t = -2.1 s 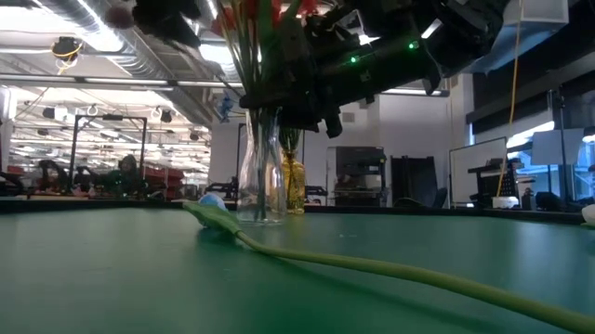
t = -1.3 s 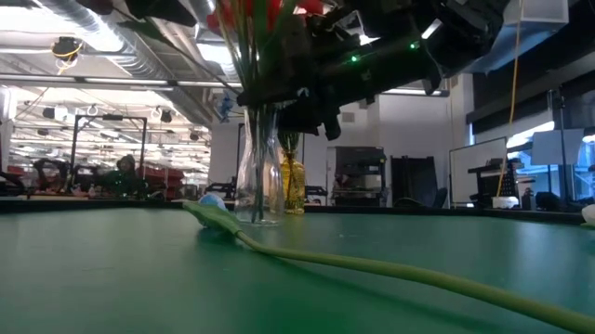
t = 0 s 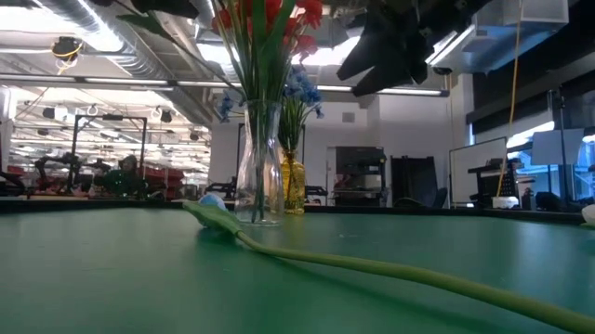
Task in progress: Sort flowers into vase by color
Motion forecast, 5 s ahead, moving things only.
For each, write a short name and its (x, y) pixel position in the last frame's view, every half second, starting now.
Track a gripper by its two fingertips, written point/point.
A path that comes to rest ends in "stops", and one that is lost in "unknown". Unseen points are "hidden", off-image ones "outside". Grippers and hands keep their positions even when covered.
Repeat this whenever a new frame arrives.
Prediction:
dark red tulip: (152, 28) hidden hidden hidden (117, 30) hidden (186, 23) (167, 28) (135, 35) (173, 35) (221, 39)
robot's left gripper: (197, 17)/outside outside outside outside outside outside outside outside outside outside outside
robot's right gripper: (340, 79)/(355, 95) (339, 78)/(355, 95) (331, 65)/(347, 86) outside/(350, 23) outside/(281, 39) outside/(241, 57) outside/(211, 43) outside/(201, 54) outside/(209, 44) outside/(205, 24) outside/(198, 39)

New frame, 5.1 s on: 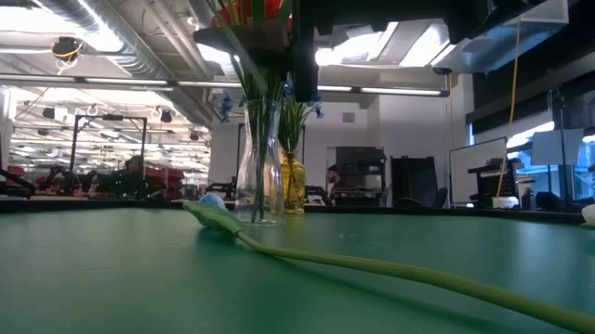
dark red tulip: (232, 40) (229, 41) (229, 43) (231, 45) (238, 48) (244, 55) (245, 60) (248, 64) (247, 69) (247, 73) (248, 75)
robot's right gripper: outside/(200, 40) outside/(195, 21) (190, 4)/(191, 8) (195, 2)/(195, 2) outside outside outside (298, 27)/(298, 27) (269, 50)/(269, 50) (257, 83)/(258, 85) (260, 95)/(261, 100)

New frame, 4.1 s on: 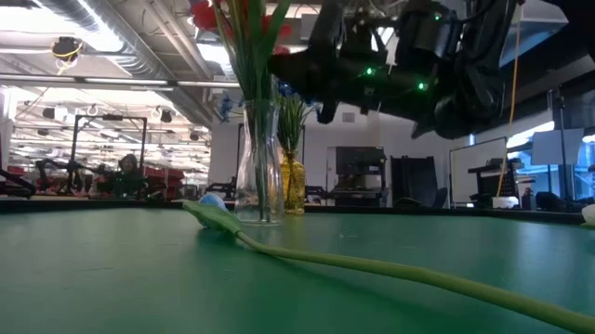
white tulip: (589, 216) (589, 216) (589, 216) (589, 216) (589, 216) (589, 216) (589, 216) (589, 216) (586, 212) (522, 151) (446, 38)
robot's left gripper: outside outside outside outside outside (127, 68)/(101, 8) (131, 63)/outside (131, 65)/(101, 3) (130, 65)/(100, 2) (131, 64)/(101, 1) outside
robot's right gripper: (266, 63)/(266, 63) (255, 88)/(256, 92) (272, 95)/(273, 100) (281, 120)/(286, 132) (358, 110)/(365, 128) (494, 89)/(501, 110) outside outside outside outside (445, 65)/(445, 65)

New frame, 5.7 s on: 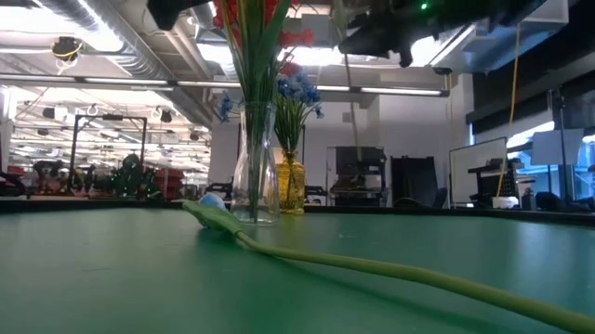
white tulip: (345, 51) (338, 37) (321, 51) (307, 72) (301, 89) (300, 108) (301, 114) (304, 112) (307, 109) hidden hidden
light blue tulip: (358, 263) (358, 263) (358, 263) (358, 263) (358, 263) (358, 263) (358, 263) (358, 263) (356, 261) (346, 251) (337, 241)
robot's left gripper: outside (209, 31)/outside (204, 73)/(203, 44) (204, 77)/(203, 48) (204, 78)/(203, 48) (203, 79)/(205, 50) (203, 80)/(205, 52) (203, 79)/(204, 51) (201, 86)/(204, 54) (194, 104)/(200, 71) (190, 111)/(197, 80)
robot's right gripper: (341, 51)/(341, 51) (336, 37)/(336, 37) (315, 51)/(315, 51) (303, 74)/(303, 74) (299, 97)/(299, 97) (297, 109)/(300, 112) (314, 101)/(321, 110) (332, 71)/(333, 94) (306, 58)/(321, 99) (223, 141)/(268, 173) (237, 226)/(289, 227)

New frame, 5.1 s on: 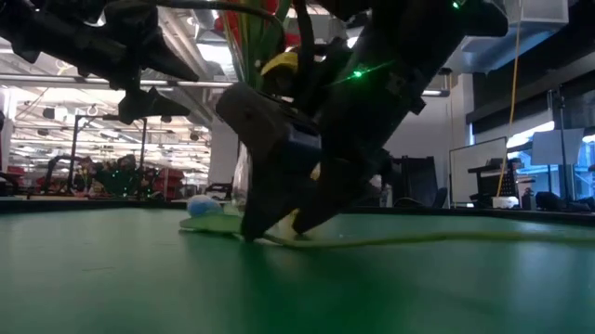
light blue tulip: (335, 239) (349, 238) (318, 205) (321, 155) (332, 102) (344, 48) (348, 35) (332, 43) (316, 61) (312, 70) (308, 78)
robot's left gripper: (190, 111)/(196, 80) (185, 118)/(193, 89) (184, 121)/(191, 92) (182, 123)/(190, 94) (183, 122)/(191, 92) (183, 122)/(191, 91) (185, 118)/(193, 88) (201, 86)/(204, 54) (200, 88)/(205, 57) stops
robot's right gripper: (251, 232)/(300, 229) (288, 245)/(313, 235) (316, 235)/(317, 235) (368, 57)/(368, 57) outside outside outside (331, 44)/(331, 44) (313, 55)/(313, 55) (310, 50)/(310, 51) (305, 58)/(305, 58)

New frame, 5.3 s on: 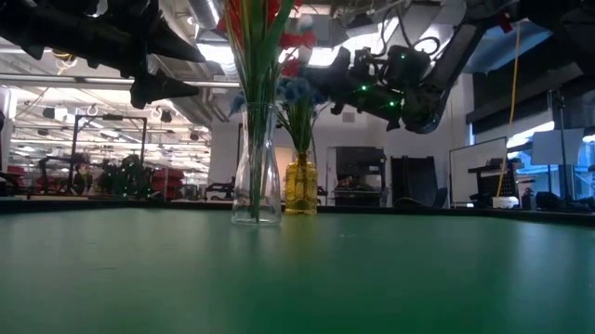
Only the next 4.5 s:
white tulip: (306, 106) (307, 101) (307, 105) (306, 105) (304, 108) (308, 107) (315, 105) stops
light blue tulip: (305, 83) (307, 73) (306, 88) (301, 102) (302, 107) (307, 109) (313, 110) (317, 112) (320, 112) (329, 110)
robot's right gripper: (303, 71)/(303, 71) (305, 53)/(305, 53) (299, 71)/(299, 71) (289, 96)/(289, 96) (292, 101)/(292, 102) (298, 105)/(299, 106) (307, 93)/(310, 101) (320, 89)/(324, 100) (327, 77)/(332, 88) (344, 51)/(350, 63)

